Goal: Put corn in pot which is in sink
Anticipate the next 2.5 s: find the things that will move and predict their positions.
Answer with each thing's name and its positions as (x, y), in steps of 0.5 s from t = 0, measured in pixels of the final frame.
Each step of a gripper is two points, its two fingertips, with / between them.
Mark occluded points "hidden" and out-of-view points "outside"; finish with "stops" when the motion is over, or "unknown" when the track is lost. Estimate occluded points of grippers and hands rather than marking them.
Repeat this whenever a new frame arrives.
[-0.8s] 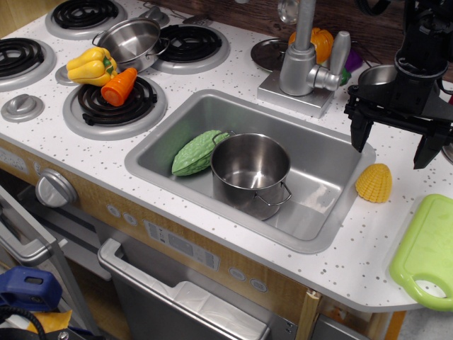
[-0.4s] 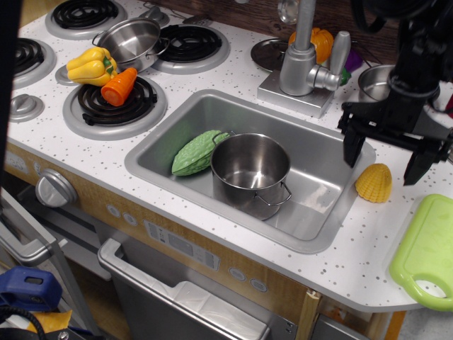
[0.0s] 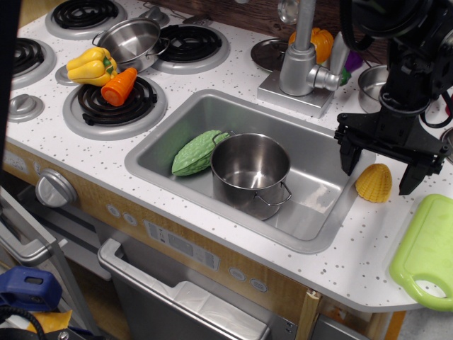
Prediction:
yellow toy corn: (374, 183) (370, 184) (365, 185) (345, 168) (296, 148) (258, 149)
black robot gripper: (348, 174)/(403, 194) (344, 180)/(392, 199) (340, 185)/(382, 203) (322, 168)/(357, 187) (278, 146)/(306, 169) (243, 147)/(268, 168)

